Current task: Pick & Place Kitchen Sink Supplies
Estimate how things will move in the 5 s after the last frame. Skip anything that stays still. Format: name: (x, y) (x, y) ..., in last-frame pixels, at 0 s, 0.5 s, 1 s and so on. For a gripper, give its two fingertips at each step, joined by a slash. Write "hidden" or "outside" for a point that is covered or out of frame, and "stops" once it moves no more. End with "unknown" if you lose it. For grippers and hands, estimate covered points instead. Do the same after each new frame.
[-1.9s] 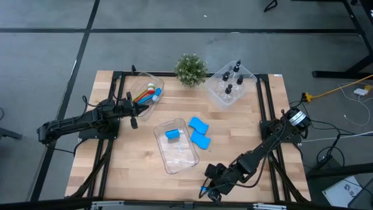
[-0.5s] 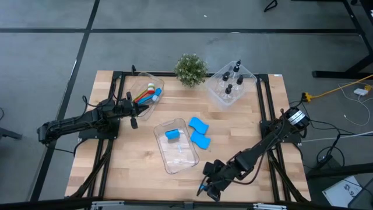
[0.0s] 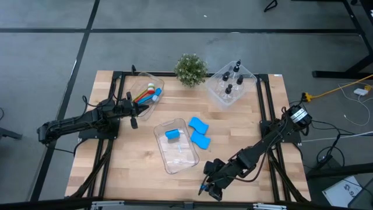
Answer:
robot's right gripper: (205, 190)/(207, 182) (207, 183)/(209, 174) (205, 175)/(200, 166) (191, 186)/(185, 177) (202, 192)/(194, 190) (210, 192)/(203, 195) (210, 183)/(205, 190) stops

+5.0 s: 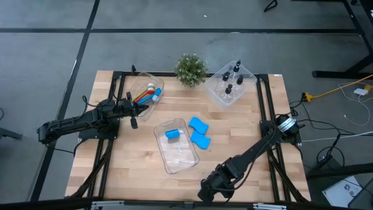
blue sponge: hidden hidden (193, 195) (182, 186) (172, 177) (163, 166) (160, 153) (161, 145) (165, 144) (171, 145) (175, 147)
robot's right gripper: (209, 185)/(204, 192) (206, 190)/(205, 190) (196, 193)/(196, 193) (186, 192)/(186, 193) (181, 181)/(180, 180) (169, 164)/(169, 163) (168, 154)/(168, 154) (169, 143)/(169, 143) (172, 146)/(173, 145) (179, 145)/(179, 144) (184, 146)/(184, 145)

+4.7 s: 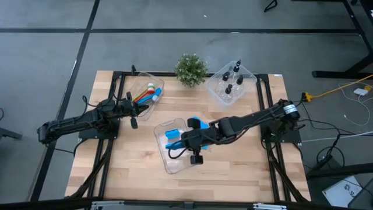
robot's right gripper: (182, 145)/(182, 144) (184, 147)/(184, 146) (183, 147)/(183, 146) (184, 149)/(184, 148) (185, 151)/(185, 150) (185, 153)/(185, 152) (183, 152)/(183, 151) (184, 150)/(184, 149) stops

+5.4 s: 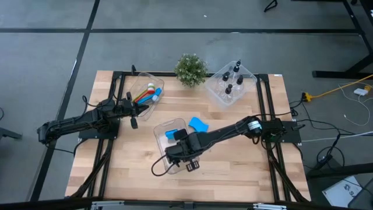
robot's right gripper: (184, 153)/(182, 149) (185, 154)/(182, 147) (184, 153)/(182, 146) (184, 151)/(182, 145) (184, 150)/(182, 144) (184, 149)/(182, 144) (184, 149)/(182, 144) (184, 150)/(182, 144) (195, 151)/(195, 145) (200, 166)/(202, 161) (211, 171)/(215, 167)

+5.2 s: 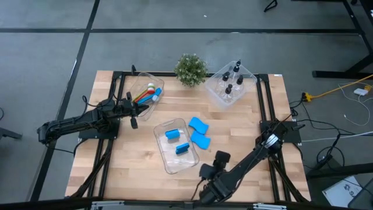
robot's right gripper: (214, 168)/(216, 163) (222, 141)/(226, 136) (217, 138)/(220, 133) (211, 132)/(214, 127) (207, 134)/(209, 129) (204, 136)/(205, 132) (202, 135)/(203, 131) (203, 133)/(204, 130) (204, 131)/(204, 131) (206, 128)/(206, 128) (200, 130)/(200, 130)

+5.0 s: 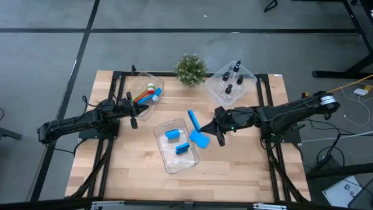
blue sponge: (194, 121) (184, 137) (184, 146) (185, 145) (182, 141) (178, 137) (169, 140) (166, 140) (166, 140) (166, 138) (166, 136)
robot's left gripper: (149, 107)/(149, 107) (149, 107)/(149, 107) (149, 107)/(149, 107) (149, 107)/(149, 107) (148, 103)/(148, 103) (141, 119)/(140, 119) (149, 121)/(144, 130) (162, 125)/(157, 134) (166, 132)/(162, 140) (166, 134)/(166, 134) (163, 133)/(163, 133)
robot's right gripper: (200, 130)/(200, 130) (192, 145)/(192, 145) (195, 154)/(195, 154) (195, 152)/(195, 152) (190, 151)/(190, 151) (187, 147)/(187, 147) (179, 150)/(179, 150) (174, 149)/(174, 149) (174, 149)/(174, 149) (174, 146)/(174, 145) (178, 146)/(176, 140)

